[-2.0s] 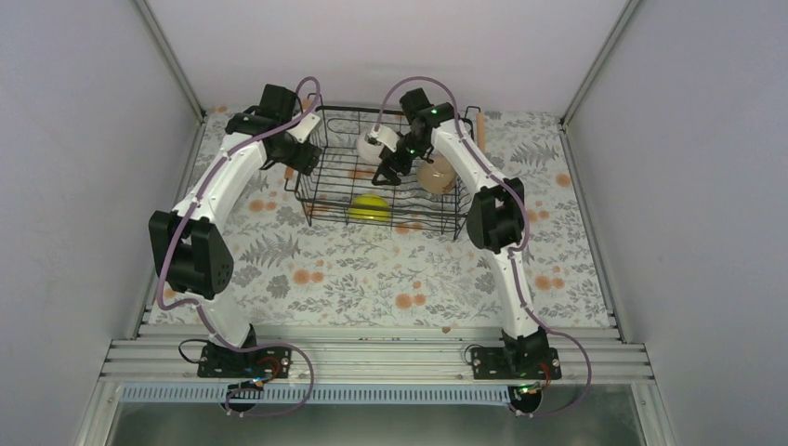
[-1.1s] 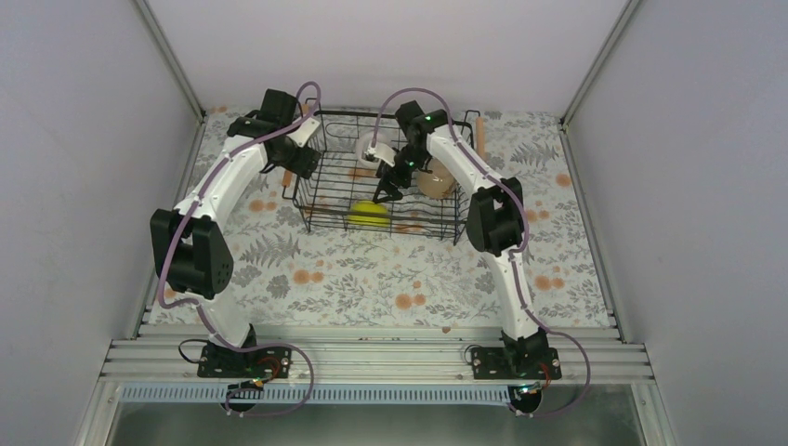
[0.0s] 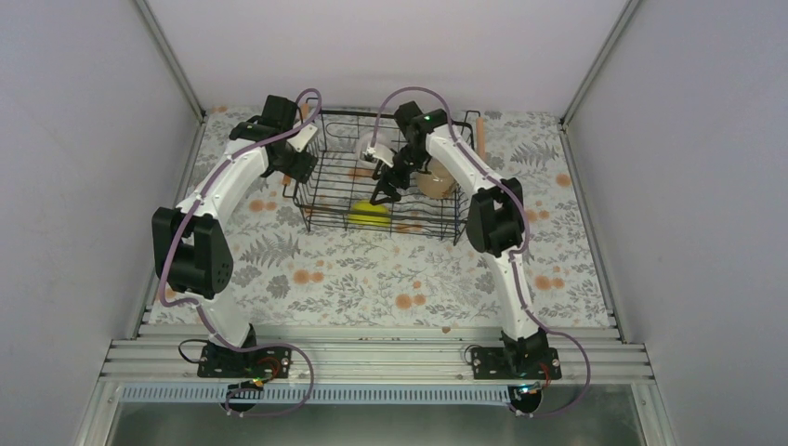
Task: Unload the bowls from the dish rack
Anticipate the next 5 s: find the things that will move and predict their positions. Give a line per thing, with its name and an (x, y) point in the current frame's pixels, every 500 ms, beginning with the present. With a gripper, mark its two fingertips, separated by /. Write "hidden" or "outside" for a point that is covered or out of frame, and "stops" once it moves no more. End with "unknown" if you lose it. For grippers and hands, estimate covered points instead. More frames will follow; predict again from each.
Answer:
yellow-green bowl: (368, 214) (366, 214) (364, 214) (362, 213) (354, 204) (349, 191) (347, 183) (346, 182) (346, 185) stops
robot's right gripper: (372, 204)/(375, 180) (367, 216)/(369, 193) (361, 211)/(364, 188) (359, 207)/(362, 184) (368, 193)/(374, 169) (381, 202)/(388, 179) (375, 187)/(383, 159) (357, 199)/(362, 173) (351, 200)/(354, 176) (348, 201)/(350, 176) (347, 208)/(348, 184)

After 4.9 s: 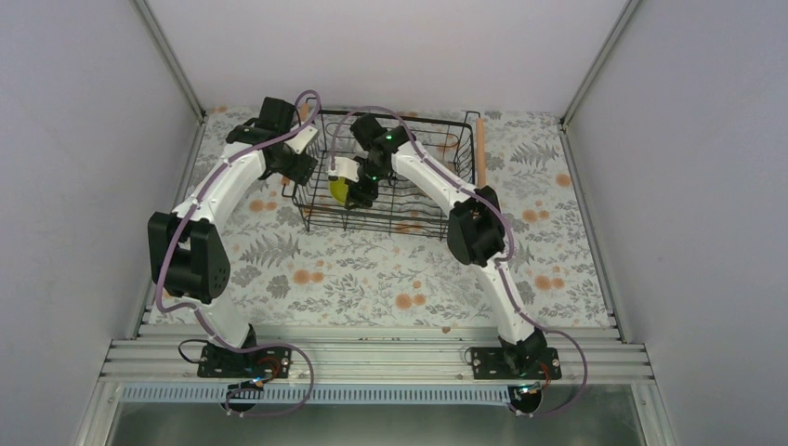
yellow-green bowl: (347, 190) (351, 182) (356, 172) hidden hidden hidden (526, 192) stops
robot's right gripper: (347, 208)/(349, 184) (349, 211)/(350, 195) (351, 191)/(351, 189) (382, 126)/(383, 124) (490, 122)/(492, 120) (510, 180)/(512, 180) (506, 194)/(509, 193) (503, 189)/(516, 184) (496, 130)/(512, 125) (480, 158)/(494, 157) (473, 165)/(479, 165)

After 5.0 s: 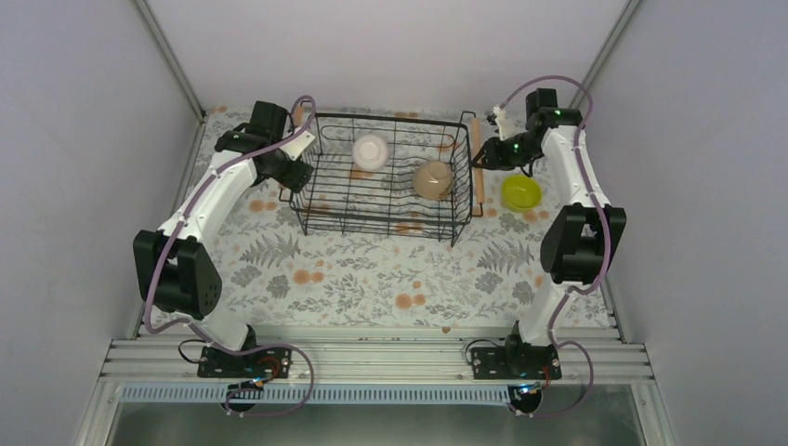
tan bowl: (432, 180) (434, 173) (436, 164) (436, 162) (431, 176) (429, 179) (428, 181) (428, 181) (428, 181) hidden hidden
white bowl: (369, 153) (369, 155) (368, 157) (366, 166) (362, 192) (362, 200) stops
black wire dish rack: (383, 175) (391, 175) (400, 174) (406, 179) (405, 201) (405, 206) stops
robot's left gripper: (283, 163)/(308, 179) (283, 131)/(310, 149) (281, 121)/(308, 141) (283, 130)/(310, 149) (286, 127)/(312, 147) (287, 129)/(313, 148) (289, 134)/(315, 152) (290, 137)/(316, 155) (291, 143)/(317, 159) (293, 149)/(318, 165) (294, 142)/(320, 159)
robot's right gripper: (473, 165)/(479, 165) (473, 149)/(479, 148) (480, 135)/(486, 131) (480, 136)/(485, 131) (473, 142)/(476, 137) (471, 142)/(474, 137) (461, 156)/(476, 133) (441, 149)/(458, 119) (421, 187)/(431, 160) (418, 194)/(429, 168) (417, 195)/(431, 165)

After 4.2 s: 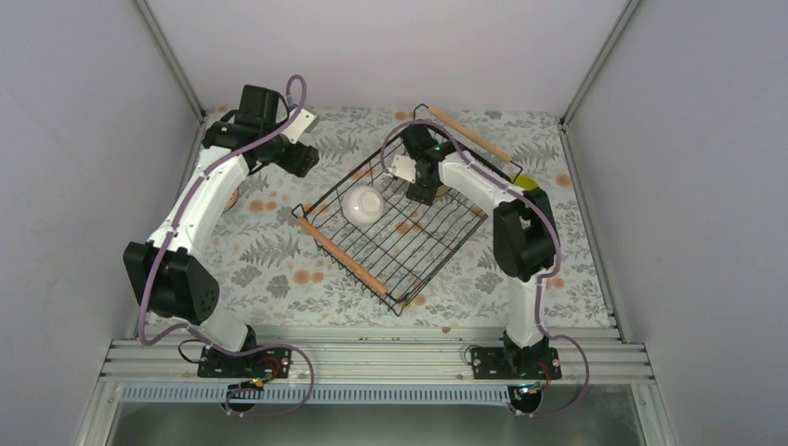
tan bowl: (428, 181) hidden hidden hidden (430, 180) (432, 178) (436, 177) (439, 177) (441, 177) (444, 176) (446, 162)
robot's right gripper: (420, 197)/(429, 171) (418, 194)/(429, 167) (418, 199)/(433, 167) (419, 201)/(433, 169) (417, 200)/(433, 170) (419, 199)/(434, 170) (425, 197)/(439, 168) (430, 195)/(442, 166) (432, 195)/(442, 171) (436, 193)/(444, 173) (429, 180)/(439, 159)

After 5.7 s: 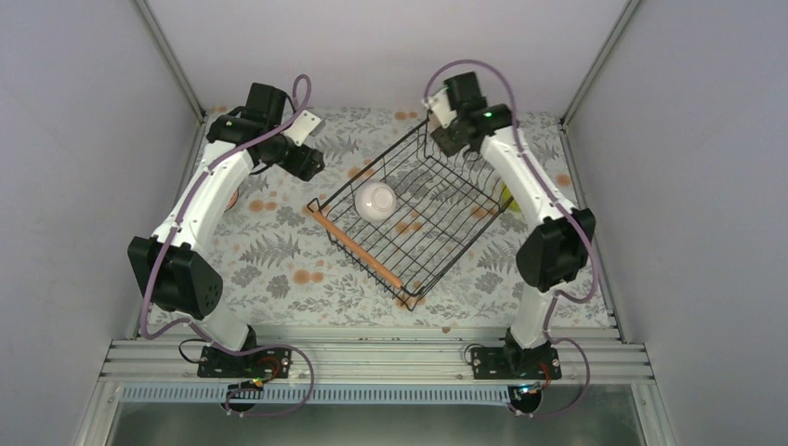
tan bowl: (451, 128) (494, 113) (551, 111) (563, 161) (563, 170) (554, 176) (543, 178) (533, 178) (522, 183) stops
robot's right gripper: (443, 140)/(465, 123) (474, 126)/(497, 115) (545, 116)/(573, 112) (558, 167)/(583, 170) (566, 171)/(588, 173) (555, 181)/(573, 185) (553, 176)/(567, 180) (540, 176)/(552, 181) (531, 179)/(542, 185) (527, 185)/(543, 190) (536, 179)/(562, 179)

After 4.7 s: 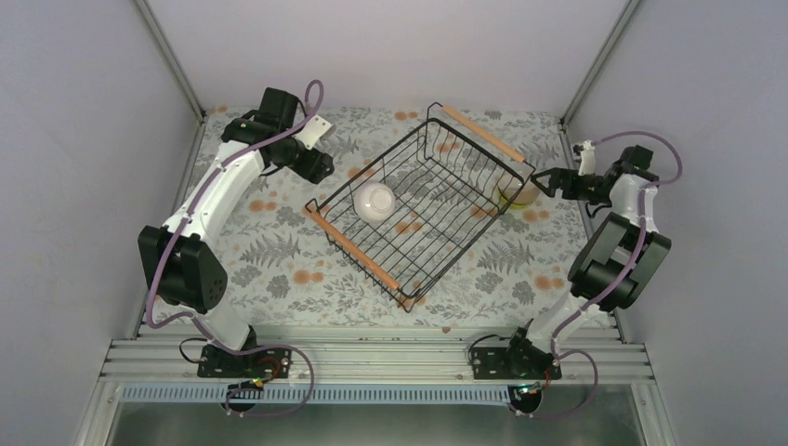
robot's left gripper: (309, 154)/(333, 171) (310, 155)/(334, 171) (309, 151)/(333, 168) (307, 150)/(331, 167) (307, 154)/(331, 171) (307, 159)/(331, 176) (307, 159)/(331, 176) (307, 159)/(331, 176) (307, 158)/(331, 175) (306, 155)/(330, 173) (314, 116)/(339, 135)
robot's right gripper: (531, 178)/(553, 180) (539, 178)/(567, 178) (486, 142)/(515, 122) (403, 185)/(423, 163) (376, 202)/(395, 175) (369, 210)/(388, 182) (371, 206)/(389, 181) (376, 205)/(391, 186) (378, 203)/(391, 188) (386, 197)/(399, 182) (399, 180)/(413, 165)

